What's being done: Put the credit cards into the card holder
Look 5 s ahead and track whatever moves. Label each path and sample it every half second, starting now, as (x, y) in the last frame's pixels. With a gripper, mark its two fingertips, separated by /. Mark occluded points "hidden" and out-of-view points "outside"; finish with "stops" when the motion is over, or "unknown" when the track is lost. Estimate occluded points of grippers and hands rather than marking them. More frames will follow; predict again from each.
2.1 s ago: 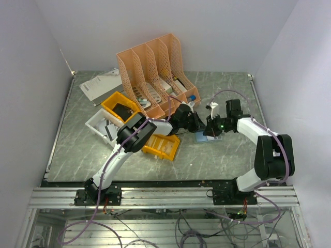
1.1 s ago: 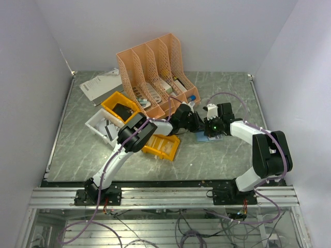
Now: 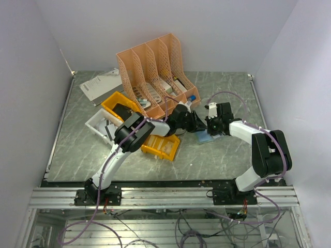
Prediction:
robot's left gripper: (204, 130)/(207, 128) (204, 131)/(204, 131) (203, 131)/(203, 131) (203, 131)/(203, 131) (203, 131)/(203, 131) (203, 131)/(203, 131) (203, 131)/(203, 131) (201, 118)/(203, 118) (182, 106)/(191, 106) (192, 134)/(202, 133) (191, 144)/(201, 141)
robot's right gripper: (208, 132)/(209, 131) (208, 129)/(208, 128) (205, 127)/(206, 127) (207, 129)/(207, 129) (209, 126)/(210, 126) (205, 128)/(206, 128) (207, 128)/(208, 128) (214, 121)/(218, 119) (219, 132)/(224, 130) stops

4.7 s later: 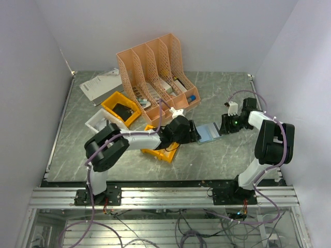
green card holder with blue lining: (208, 133) (208, 133) (209, 131) (209, 130) (214, 126) (206, 131) (203, 133) stops
robot's left gripper: (190, 139)/(200, 137) (193, 144)/(202, 140) (197, 139)/(203, 136) (202, 133)/(203, 133) (208, 126)/(208, 126) (196, 129)/(196, 129) (194, 129)/(194, 129) stops
robot's right gripper: (219, 133)/(224, 132) (220, 133)/(224, 132) (220, 133)/(223, 132) (219, 133)/(223, 132) (222, 129)/(226, 129) (221, 129)/(226, 128) (208, 131)/(214, 128) (204, 131)/(209, 129) (209, 129)/(213, 127) (213, 132)/(217, 131) (216, 132)/(216, 132)

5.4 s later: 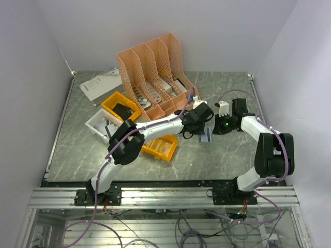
robot's left gripper: (201, 133)/(201, 133) (208, 136)/(213, 136) (208, 138)/(215, 138) (208, 134)/(208, 134) stops
robot's right gripper: (214, 132)/(214, 132) (215, 132)/(216, 132) (216, 131)/(217, 131) (216, 130)/(216, 130) (213, 128)/(214, 128) (208, 129)/(210, 128) (209, 127)/(211, 126) (211, 125)/(215, 123) (210, 127)/(213, 126) stops

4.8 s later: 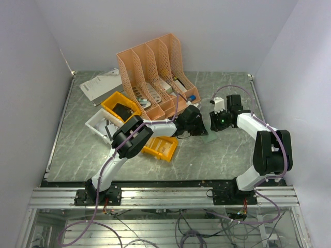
robot's left gripper: (208, 135)/(208, 135) (208, 135)/(208, 135) (207, 135)/(207, 135) (207, 134)/(207, 134) (202, 129)/(203, 129) (202, 130)/(202, 130) stops
robot's right gripper: (211, 129)/(214, 127) (212, 128)/(214, 127) (213, 127)/(214, 127) (212, 128)/(213, 128) (212, 128)/(212, 128) (210, 128)/(211, 128) (211, 128)/(211, 128) (208, 131)/(208, 131) (207, 131)/(207, 131) stops

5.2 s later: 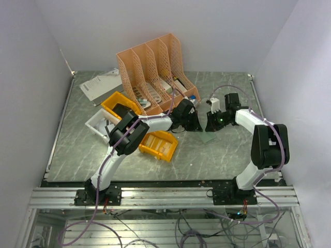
robot's right gripper: (206, 130)/(207, 129) (209, 126)/(210, 125) (207, 130)/(211, 127) (206, 129)/(209, 127) (206, 131)/(210, 128) (208, 130)/(209, 129) (209, 128)/(209, 127) (209, 128)/(212, 127) stops

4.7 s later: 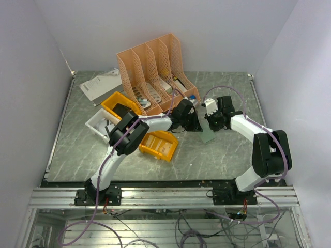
robot's right gripper: (211, 128)/(211, 127) (209, 126)/(214, 124) (208, 129)/(212, 125) (210, 127)/(211, 127) (208, 129)/(208, 128) (207, 129)/(208, 129) (207, 130)/(207, 130) (207, 130)/(207, 130) (206, 131)/(207, 130) stops

